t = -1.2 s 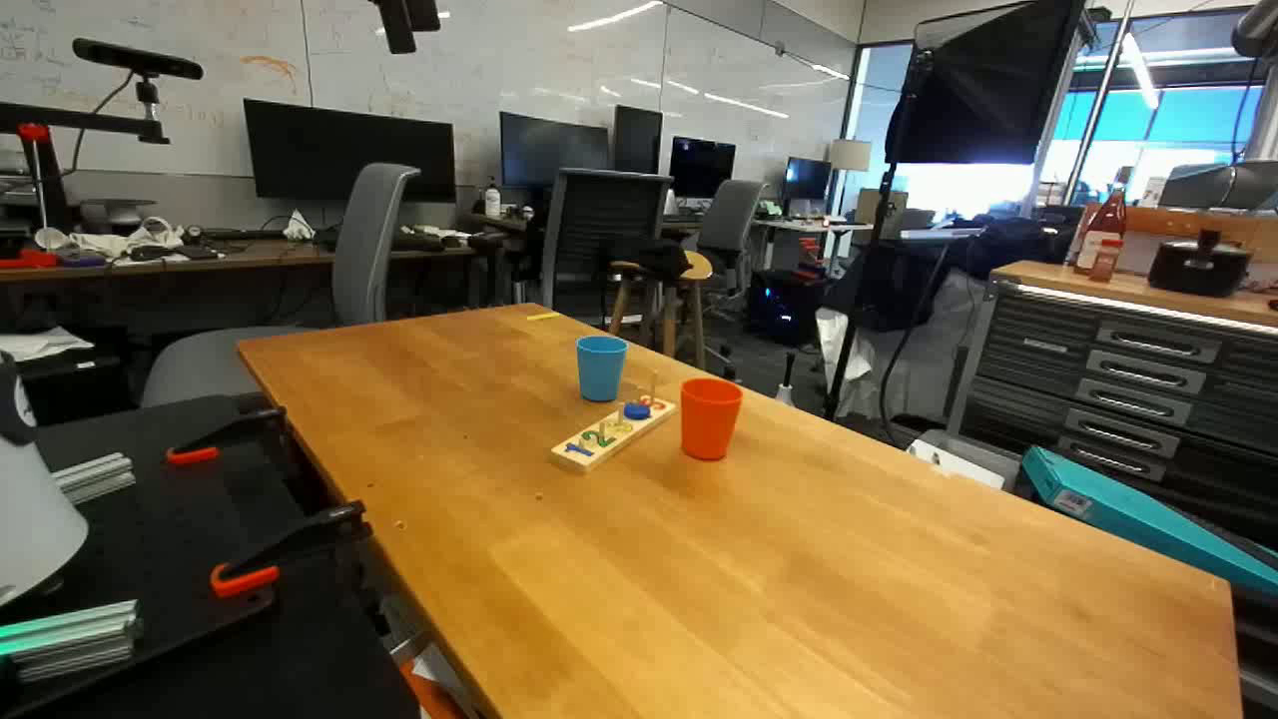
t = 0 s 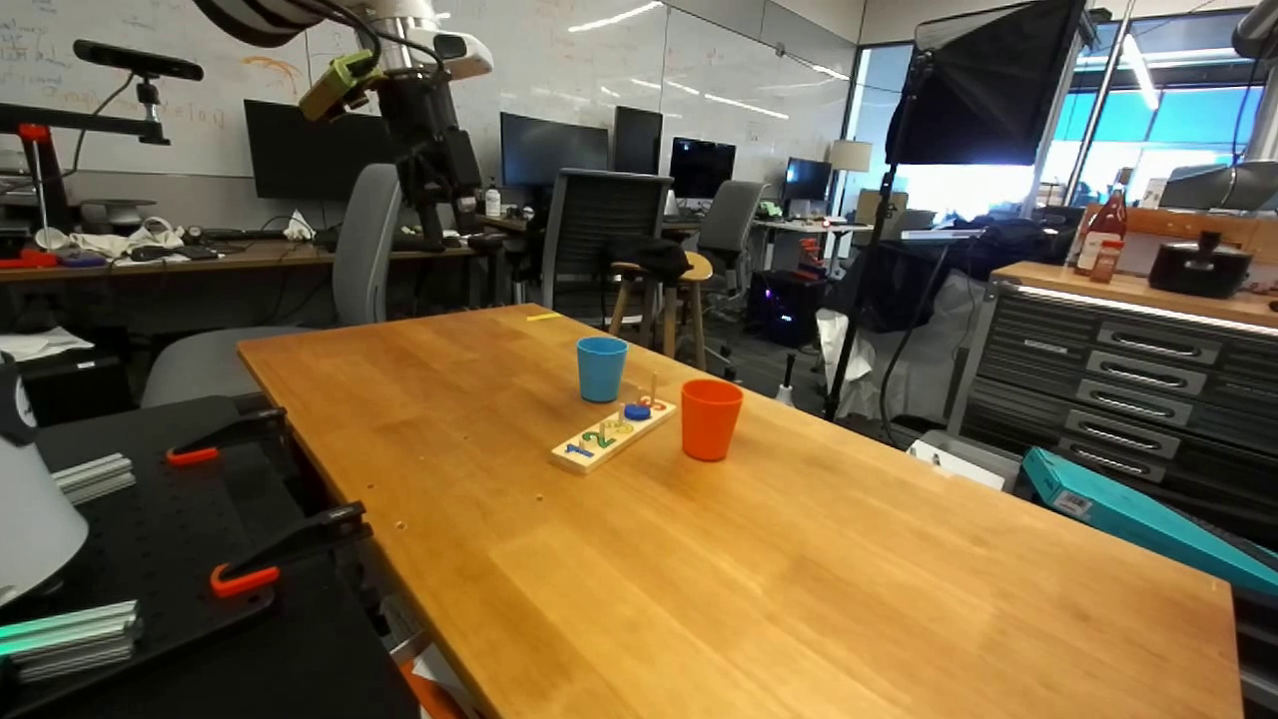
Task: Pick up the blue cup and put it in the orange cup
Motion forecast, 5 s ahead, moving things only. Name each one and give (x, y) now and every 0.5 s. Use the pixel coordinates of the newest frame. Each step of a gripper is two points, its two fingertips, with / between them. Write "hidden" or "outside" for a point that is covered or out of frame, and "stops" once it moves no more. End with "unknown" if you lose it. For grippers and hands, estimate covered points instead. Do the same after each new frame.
blue cup: (601, 367) (601, 367) (601, 367) (601, 367) (601, 367) (601, 367) (604, 367) (607, 363) (648, 320) (699, 310) (719, 321)
gripper: (471, 234)/(438, 242) (528, 271)/(494, 275) (581, 311)/(550, 312) (606, 329)/(579, 329) (619, 329)/(594, 332) (616, 341)/(591, 347) (604, 368)/(591, 370) (599, 371)/(598, 371) (635, 328)/(634, 329) (707, 307)/(706, 308) (707, 352)/(705, 352)

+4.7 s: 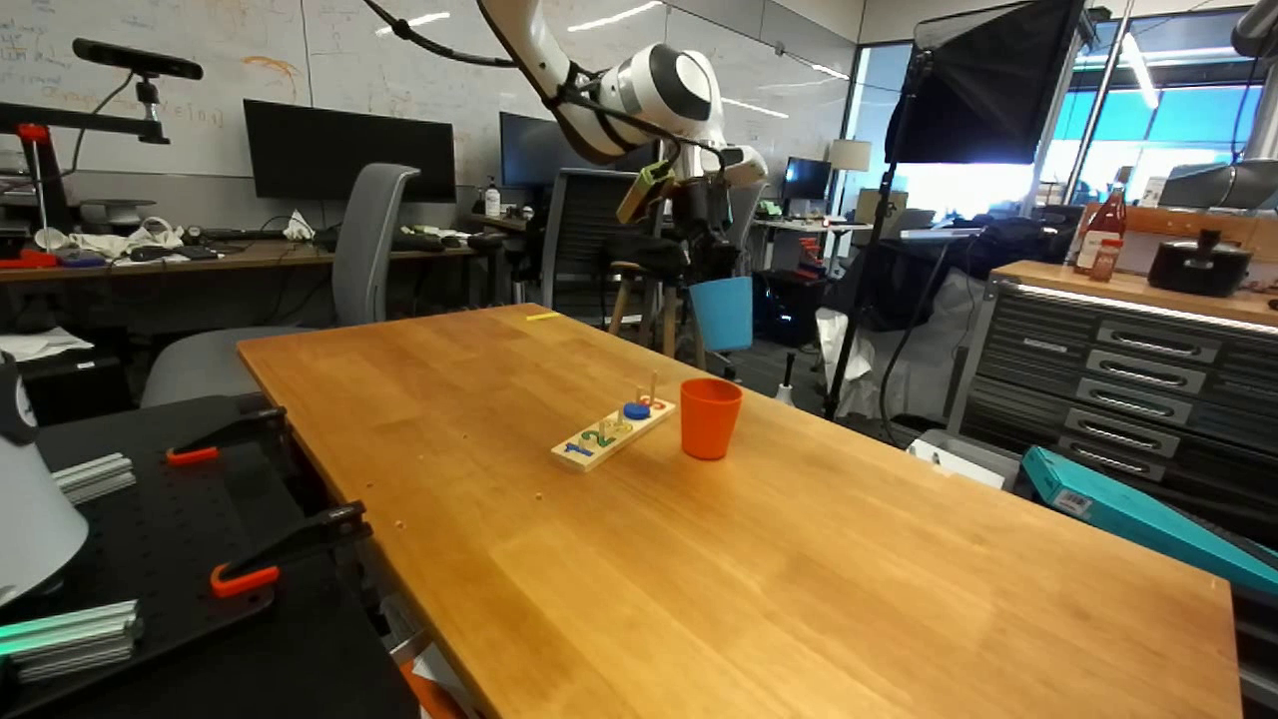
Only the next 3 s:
blue cup: (723, 314) (715, 327) (707, 341) (701, 356) (704, 381) (707, 403) (707, 403)
gripper: (718, 325)/(717, 326) (695, 366)/(694, 367) (690, 368)/(689, 368) (696, 363)/(695, 363) (710, 365)/(703, 367) (707, 333)/(685, 337) (658, 243)/(625, 243)

